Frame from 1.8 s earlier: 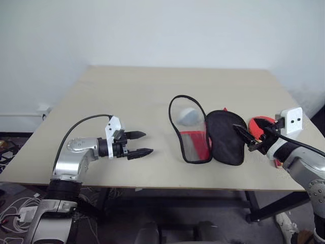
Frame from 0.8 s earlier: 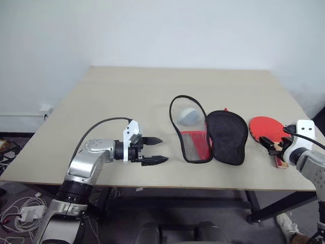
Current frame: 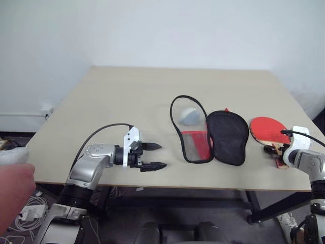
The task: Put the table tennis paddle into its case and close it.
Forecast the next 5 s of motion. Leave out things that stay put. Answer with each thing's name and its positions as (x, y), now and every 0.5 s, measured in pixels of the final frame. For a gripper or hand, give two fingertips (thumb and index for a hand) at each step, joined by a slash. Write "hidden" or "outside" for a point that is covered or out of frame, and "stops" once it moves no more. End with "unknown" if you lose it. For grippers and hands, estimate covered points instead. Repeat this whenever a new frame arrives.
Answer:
red table tennis paddle: (270, 136) (271, 136) (240, 121) (232, 130) (215, 124) (223, 129) (224, 130) stops
red and black paddle case: (208, 133) (208, 133) (206, 132) (205, 133) (204, 133) (204, 133) (204, 134) (205, 134) (206, 133) (217, 132) (225, 136)
left gripper: (162, 147)/(167, 165) (161, 142)/(167, 161) (171, 138)/(177, 156) (173, 136)/(178, 155) (168, 142)/(173, 159) (165, 144)/(169, 161) (166, 143)/(170, 160) (171, 138)/(175, 155) (175, 137)/(180, 154) (196, 123)/(202, 139) (221, 118)/(233, 130)
right gripper: (264, 147)/(282, 145) (271, 148)/(279, 146) (237, 132)/(245, 131) (228, 141)/(236, 139) (212, 138)/(221, 136) (220, 143)/(229, 140) (219, 144)/(229, 142) (219, 144)/(229, 142) (214, 143)/(235, 141) (235, 90)/(256, 90) (256, 86)/(278, 92)
human hand: (32, 168)/(21, 162) (10, 163)/(2, 159) outside outside outside outside outside outside outside outside outside

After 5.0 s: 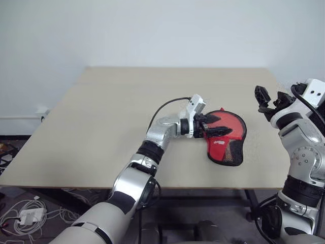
red table tennis paddle: (225, 133) (225, 133) (224, 133) (222, 133) (218, 137) (209, 157) (209, 167) stops
red and black paddle case: (225, 136) (225, 136) (224, 137) (222, 137) (218, 141) (209, 162) (209, 174) stops
blue and white plush zipper charm: (186, 117) (186, 117) (186, 117) (186, 117) (186, 117) (182, 126) (179, 134) stops
left gripper: (221, 118)/(233, 130) (207, 146)/(210, 144) (207, 147)/(208, 145) (206, 149)/(207, 145) (203, 155)/(203, 151) (189, 180)/(192, 177) (190, 196)/(193, 193) (187, 193)/(197, 192) (186, 161)/(196, 171) (192, 146)/(199, 165) (200, 153)/(206, 173)
right gripper: (256, 86)/(278, 92) (256, 94)/(277, 102) (257, 97)/(278, 106) (258, 101)/(279, 109) (256, 104)/(277, 112) (241, 107)/(262, 113) (235, 107)/(256, 113) (233, 107)/(253, 112) (225, 106)/(244, 108) (212, 106)/(230, 106) (200, 108)/(217, 106)

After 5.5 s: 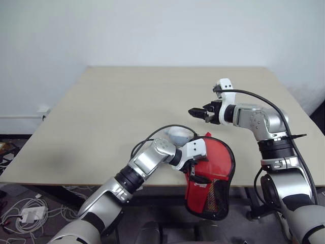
red table tennis paddle: (209, 169) (209, 169) (209, 169) (209, 169) (207, 169) (207, 169) (209, 169) (210, 169) (213, 170) (215, 171) (215, 172)
red and black paddle case: (208, 176) (208, 176) (208, 176) (208, 176) (207, 176) (207, 176) (208, 176) (210, 176) (213, 177) (214, 179) (214, 180)
blue and white plush zipper charm: (179, 136) (179, 136) (179, 136) (179, 136) (185, 126) (197, 119) (225, 123) (250, 136) (266, 159) (264, 177) (256, 193)
left gripper: (209, 160)/(212, 181) (209, 160)/(213, 181) (209, 160)/(214, 181) (209, 160)/(214, 181) (208, 160)/(214, 181) (208, 161)/(214, 180) (210, 160)/(216, 180) (212, 161)/(218, 180) (213, 162)/(219, 182) (215, 163)/(220, 184) (216, 164)/(221, 185)
right gripper: (188, 111)/(203, 106) (177, 132)/(187, 127) (173, 136)/(183, 130) (170, 134)/(179, 130) (179, 124)/(184, 122) (193, 116)/(195, 114) (220, 119)/(223, 117) (246, 130)/(250, 132) (266, 157)/(266, 155) (265, 178)/(262, 173) (257, 195)/(253, 190)

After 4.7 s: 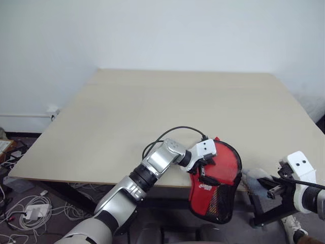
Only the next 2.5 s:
blue and white plush zipper charm: (259, 182) (253, 199) (247, 224) (237, 236) (236, 238) (224, 231)
left gripper: (215, 164)/(221, 184) (216, 165)/(221, 186) (215, 164)/(220, 185) (215, 164)/(221, 185) (212, 154)/(221, 172) (210, 147)/(219, 163)
right gripper: (261, 184)/(257, 179) (254, 202)/(251, 197) (249, 230)/(246, 224) (242, 239)/(252, 223) (250, 167)/(269, 160) (249, 133)/(271, 132)

